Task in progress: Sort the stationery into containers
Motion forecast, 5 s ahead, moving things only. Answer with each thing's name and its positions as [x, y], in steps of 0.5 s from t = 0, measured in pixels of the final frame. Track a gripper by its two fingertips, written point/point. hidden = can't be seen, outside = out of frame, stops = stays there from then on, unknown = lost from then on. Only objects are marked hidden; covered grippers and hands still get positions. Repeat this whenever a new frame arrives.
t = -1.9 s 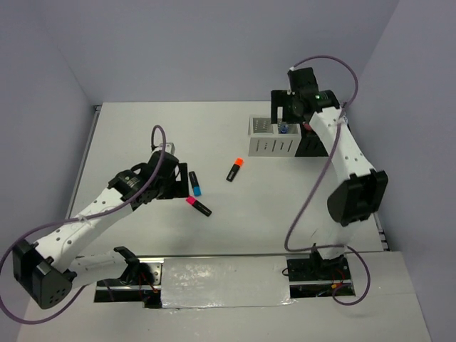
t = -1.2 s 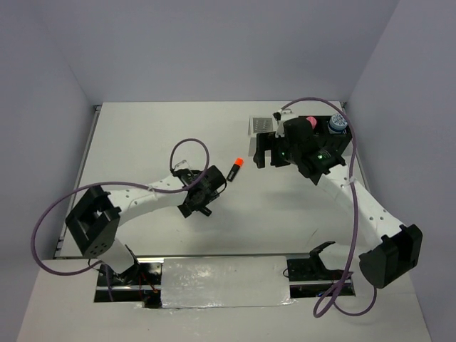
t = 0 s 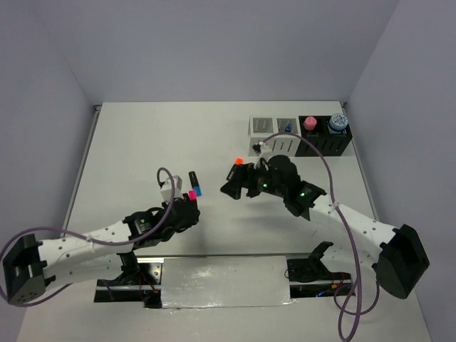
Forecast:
pink-capped black highlighter: [193, 201] [206, 189] [219, 181] [239, 150] hidden [258, 129] stops
blue-capped black highlighter: [195, 183] [195, 183] [195, 183] [195, 183] [195, 183] hidden [195, 183] [195, 190] [208, 190] [221, 189] [235, 157]
robot's left gripper: [192, 212]/[199, 211] [204, 201]/[210, 203] [195, 192]/[217, 198] [177, 192]/[202, 193] [175, 194]/[200, 195] [176, 192]/[199, 189] [183, 190]/[204, 186] [194, 187]/[200, 185] [213, 191]/[219, 192] [220, 187]/[226, 189] [203, 184]/[223, 190]
robot's right gripper: [221, 188]/[238, 183] [200, 186]/[215, 182] [206, 179]/[209, 178] [258, 110]/[263, 109] [262, 104]/[266, 104] [256, 112]/[280, 111] [254, 138]/[277, 138] [253, 151]/[274, 149] [227, 166]/[245, 165] [216, 176]/[218, 175] [242, 123]/[246, 123]

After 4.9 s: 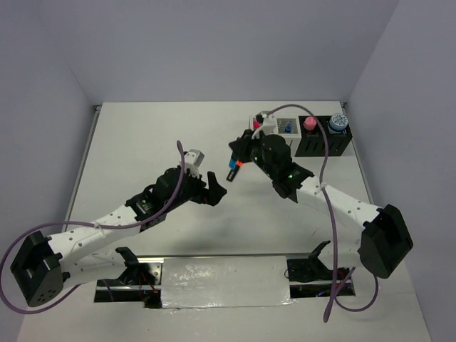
orange-capped black highlighter: [234, 170] [234, 170] [234, 170] [236, 170] [238, 170] [238, 173] [236, 179] [235, 186] [234, 190] hidden hidden
robot's left gripper: [206, 184]/[226, 190] [196, 194]/[216, 199] [197, 198]/[217, 203] [221, 175]/[240, 182] [226, 176]/[240, 182] [232, 177]/[237, 179] [224, 202]/[229, 204] [230, 194]/[235, 196] [225, 189]/[239, 196] [193, 182]/[218, 187] [154, 188]/[180, 194]
robot's right gripper: [231, 142]/[234, 142] [263, 109]/[266, 109] [256, 110]/[278, 109] [263, 111]/[287, 114] [270, 136]/[293, 137] [266, 148]/[287, 146] [250, 162]/[269, 164] [239, 167]/[254, 170] [225, 182]/[228, 182] [250, 106]/[254, 106] [266, 103]/[270, 102]

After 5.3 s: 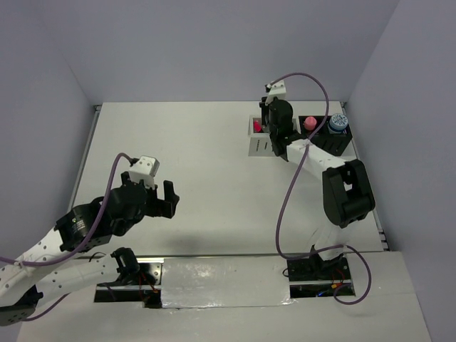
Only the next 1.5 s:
robot's left gripper: [153, 190]/[179, 196] [153, 190]/[179, 196] [132, 168]/[161, 164] [85, 165]/[117, 154]
robot's right gripper: [266, 108]/[270, 107] [256, 113]/[279, 110] [284, 115]/[313, 114] [326, 167]/[357, 167]

